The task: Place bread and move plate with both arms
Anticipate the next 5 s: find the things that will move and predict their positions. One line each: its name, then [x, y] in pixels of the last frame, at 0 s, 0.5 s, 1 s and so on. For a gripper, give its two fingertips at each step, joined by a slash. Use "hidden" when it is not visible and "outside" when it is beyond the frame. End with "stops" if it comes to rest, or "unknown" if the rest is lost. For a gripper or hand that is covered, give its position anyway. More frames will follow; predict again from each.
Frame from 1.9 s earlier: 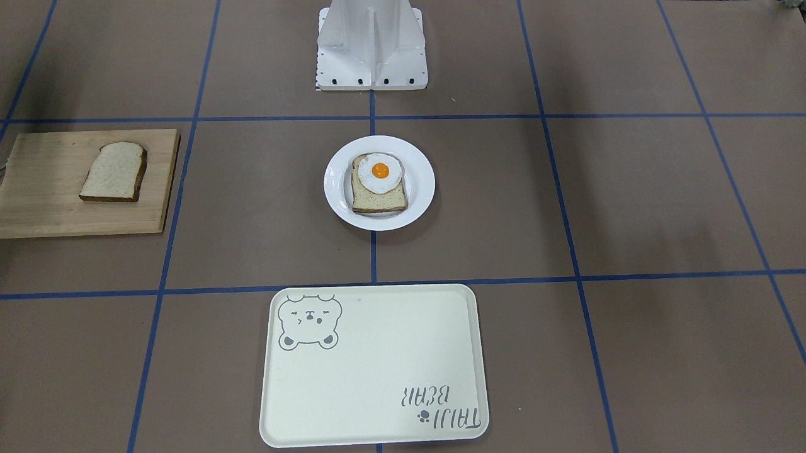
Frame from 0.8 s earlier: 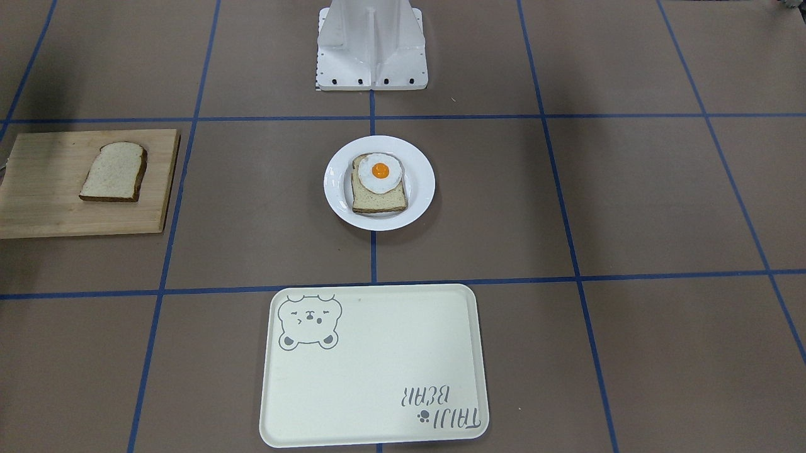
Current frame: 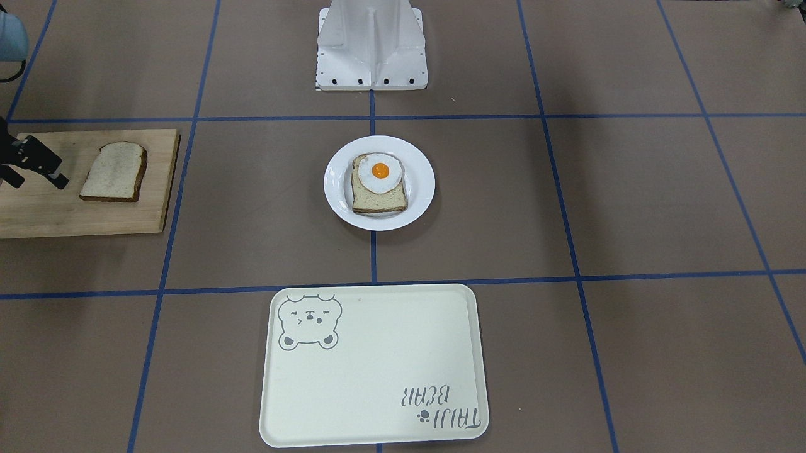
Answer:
plain bread slice: [115, 171] [115, 171] [115, 171] [115, 171] [113, 172] [108, 173] [102, 173] [112, 176] [148, 179] [265, 173] [353, 169]
robot's right gripper: [59, 184]/[18, 184] [98, 173]/[63, 173] [101, 175]/[79, 175] [101, 176]/[83, 176] [99, 176]/[94, 176] [92, 172]/[90, 172] [74, 165]/[73, 166] [72, 161]/[71, 161] [104, 175]/[103, 175] [241, 181]/[240, 181] [343, 164]/[342, 164]

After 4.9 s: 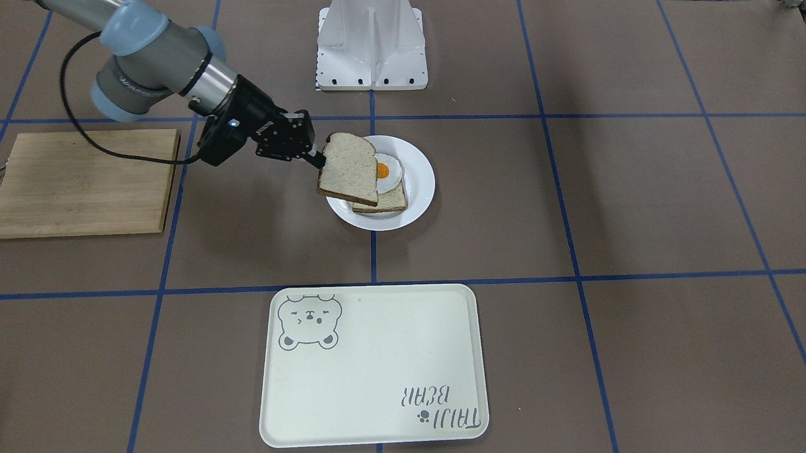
plain bread slice: [349, 169] [364, 169] [379, 170] stops
robot's left gripper: outside outside outside outside outside [796, 153]/[753, 123] [670, 172]/[634, 146] [541, 183]/[506, 163] [450, 173]/[419, 155] [428, 164]/[402, 148] [427, 162]/[405, 149]
robot's right gripper: [325, 165]/[324, 165] [359, 167]/[359, 168] [357, 175]/[355, 175] [335, 195]/[304, 204] [207, 244]/[159, 247] [12, 249]/outside outside outside stops

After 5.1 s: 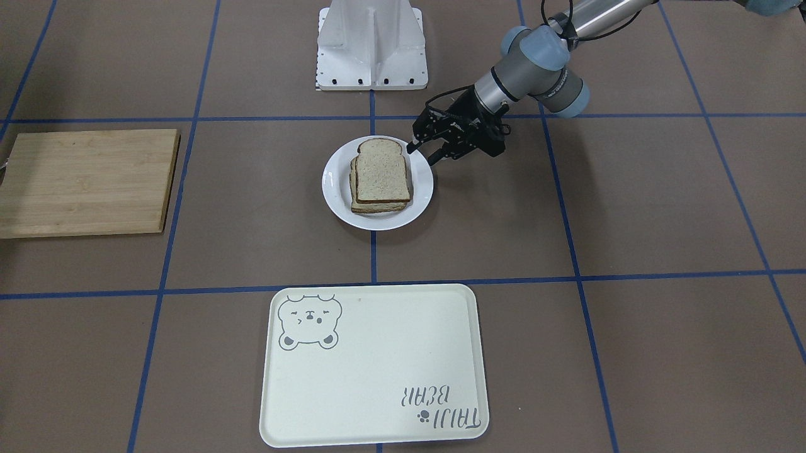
plain bread slice: [382, 171] [382, 172] [383, 172] [383, 172] [379, 172] [372, 170] [363, 169] [356, 171] [355, 189] [361, 222] [372, 274]
round white plate: [378, 182] [376, 183] [374, 184] [374, 184] [370, 184] [364, 183] [356, 182] [348, 185] [346, 203] [351, 236] [364, 288]
bread slice with egg topping: [377, 185] [374, 185] [371, 185] [371, 185] [368, 185] [362, 184] [355, 183] [348, 187] [346, 206] [351, 240] [361, 292]
fried egg: hidden hidden hidden hidden hidden hidden hidden hidden hidden [350, 230] [361, 277]
robot's left gripper: [427, 164]/[407, 152] [424, 165]/[406, 155] [429, 171]/[411, 162] [429, 178]/[414, 171] [418, 181]/[408, 176] [409, 175]/[406, 174] [398, 169]/[396, 168] [390, 170]/[389, 169] [393, 186]/[392, 186] [400, 228]/[399, 228] [412, 288]/[411, 288]

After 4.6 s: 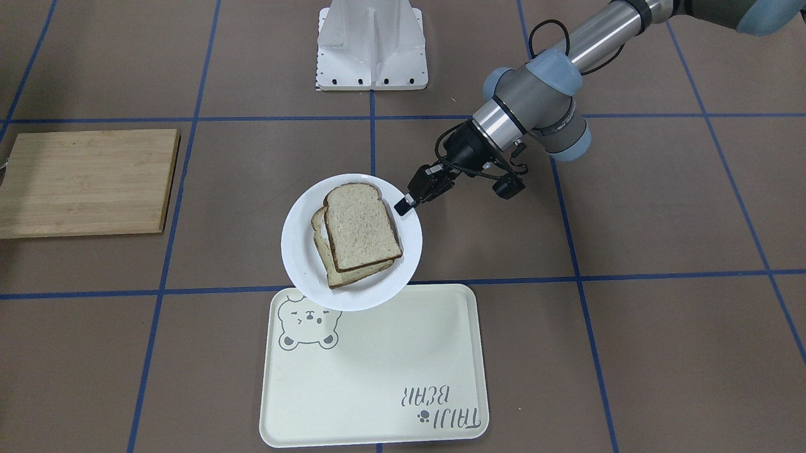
plain bread slice: [361, 228] [374, 284] [387, 339] [385, 360] [369, 346] [366, 341] stops
round white plate: [351, 242] [366, 297] [381, 352] [380, 373] [365, 358] [362, 354] stops
bread slice with egg topping: [351, 245] [363, 302] [376, 358] [375, 379] [361, 364] [358, 359] stops
fried egg: [350, 230] [363, 286] [375, 342] [374, 363] [359, 348] [356, 344] stops
robot's left gripper: [401, 237]/[400, 237] [413, 297]/[412, 297] [420, 328]/[419, 329] [407, 322]/[406, 322] [395, 311]/[394, 311] [400, 295]/[386, 299] [415, 263]/[390, 265] [449, 231]/[409, 222] [556, 215]/[505, 201] [735, 209]/[675, 191] outside/[798, 173]

